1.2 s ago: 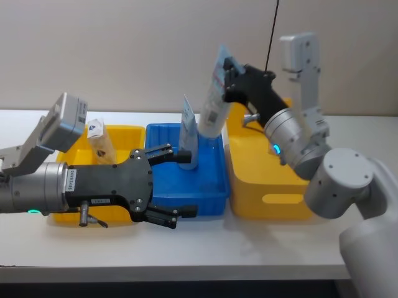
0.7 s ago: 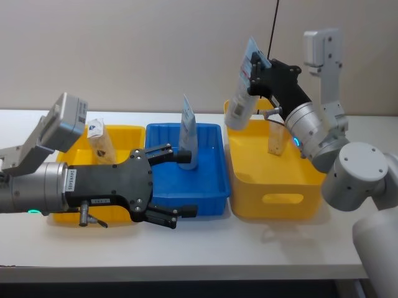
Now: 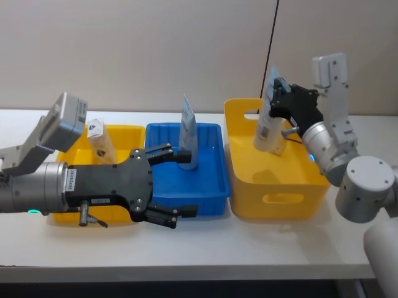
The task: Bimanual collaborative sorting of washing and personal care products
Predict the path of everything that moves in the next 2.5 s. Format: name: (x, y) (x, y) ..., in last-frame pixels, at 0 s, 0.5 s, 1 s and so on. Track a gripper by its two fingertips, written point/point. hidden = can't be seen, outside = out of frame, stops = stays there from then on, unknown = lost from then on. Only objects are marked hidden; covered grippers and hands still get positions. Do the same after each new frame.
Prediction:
white and blue tube: (272, 113) (282, 154) (282, 173) (280, 177) (279, 179) (279, 181)
robot's right gripper: (279, 81)/(280, 80) (282, 93)/(287, 92) (264, 103)/(284, 97) (242, 108)/(277, 94) (230, 126)/(261, 104) (225, 143)/(254, 117)

